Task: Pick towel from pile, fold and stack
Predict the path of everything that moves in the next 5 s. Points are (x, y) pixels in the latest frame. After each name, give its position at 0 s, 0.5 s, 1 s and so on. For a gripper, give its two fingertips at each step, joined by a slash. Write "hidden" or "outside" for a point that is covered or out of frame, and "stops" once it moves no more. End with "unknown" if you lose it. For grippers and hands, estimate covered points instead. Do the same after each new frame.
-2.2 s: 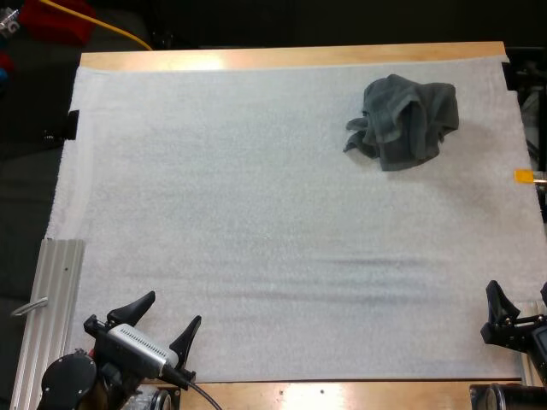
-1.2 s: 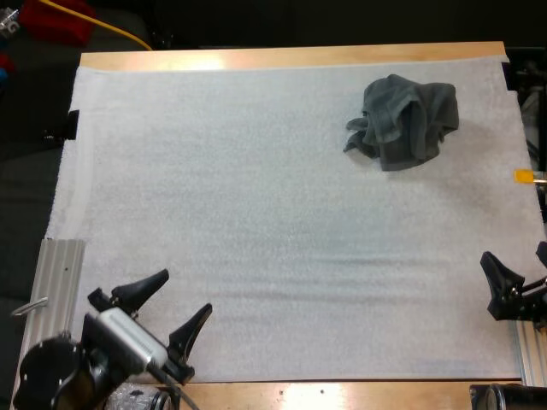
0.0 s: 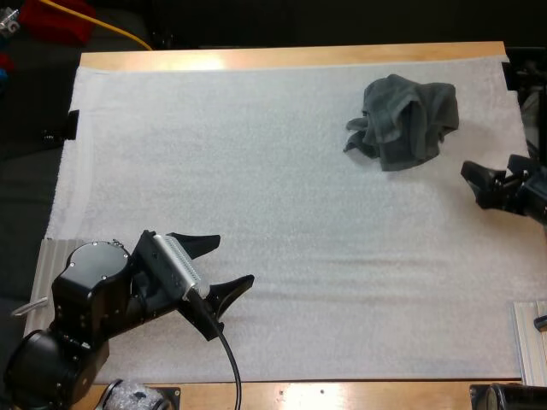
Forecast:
dark gray towel: (415, 125) (415, 125) (415, 125) (415, 125) (415, 125) (414, 120) (418, 98) (420, 116) (356, 162) (305, 223) (293, 247)
robot's left gripper: (220, 245)/(250, 276) (220, 246)/(250, 275) (220, 246)/(250, 275) (220, 246)/(250, 275) (219, 255)/(249, 282) (221, 257)/(250, 285) (221, 257)/(250, 285) (221, 257)/(250, 285) (221, 257)/(250, 285) (220, 261)/(250, 288) (220, 262)/(250, 289)
robot's right gripper: (468, 170)/(515, 151) (432, 148)/(477, 133) (415, 119)/(461, 106) (401, 114)/(444, 102) (396, 108)/(436, 101) (420, 98)/(421, 98) (448, 65)/(449, 65) (445, 78)/(447, 78) (368, 132)/(369, 132) (301, 217)/(317, 196) (324, 229)/(353, 192)

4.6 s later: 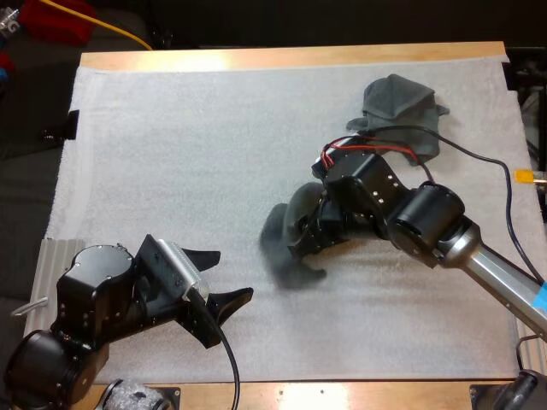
dark gray towel: (296, 236) (293, 249) (292, 252) (292, 252) (292, 252) (292, 252) (292, 252) (293, 248) (293, 239) (294, 229) (297, 206)
robot's right gripper: (296, 226)/(320, 194) (332, 220)/(363, 185) (375, 186)/(411, 163) (367, 237)/(396, 225) (337, 264)/(363, 254) (322, 272)/(349, 263) (313, 274)/(333, 270) (308, 279)/(326, 277) (319, 278)/(320, 278) (318, 237)/(319, 237) (306, 157)/(307, 157)

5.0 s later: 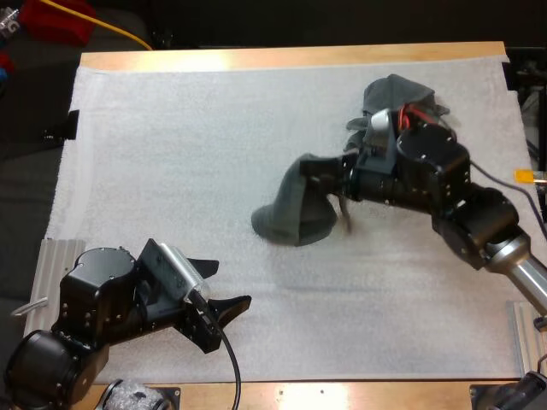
dark gray towel: (297, 206) (295, 174) (261, 196) (278, 226) (293, 229) (303, 227) (309, 225) stops
robot's left gripper: (218, 271)/(248, 296) (218, 271)/(248, 296) (218, 271)/(248, 296) (218, 271)/(248, 296) (218, 271)/(248, 296) (218, 271)/(248, 296) (231, 299)/(259, 310) (248, 286)/(274, 288) (274, 279)/(303, 280) (281, 266)/(310, 264) (288, 262)/(306, 260)
robot's right gripper: (306, 157)/(307, 157) (296, 112)/(297, 112) (273, 138)/(274, 137) (337, 205)/(338, 204) (402, 190)/(403, 190) (409, 220)/(410, 219) (408, 228)/(410, 228) (405, 230)/(406, 229) stops

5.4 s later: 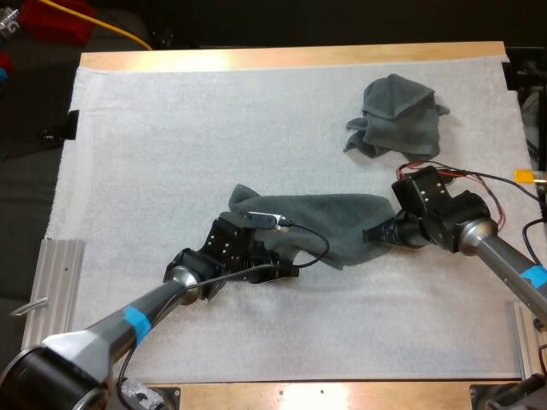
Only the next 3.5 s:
dark gray towel: (309, 226) (311, 226) (336, 226) (326, 250) (316, 274) (310, 275) (309, 267) (309, 265)
robot's left gripper: (294, 262)/(295, 262) (284, 251)/(284, 251) (276, 236)/(277, 236) (280, 290)/(281, 291) (263, 312)/(263, 312) (264, 249)/(265, 249) (263, 220)/(264, 220) (255, 213)/(280, 207)
robot's right gripper: (402, 229)/(403, 229) (394, 229)/(396, 228) (413, 200)/(414, 199) (394, 252)/(395, 251) (385, 270)/(387, 269) (367, 219)/(368, 219) (355, 191)/(356, 191) (328, 170)/(359, 170)

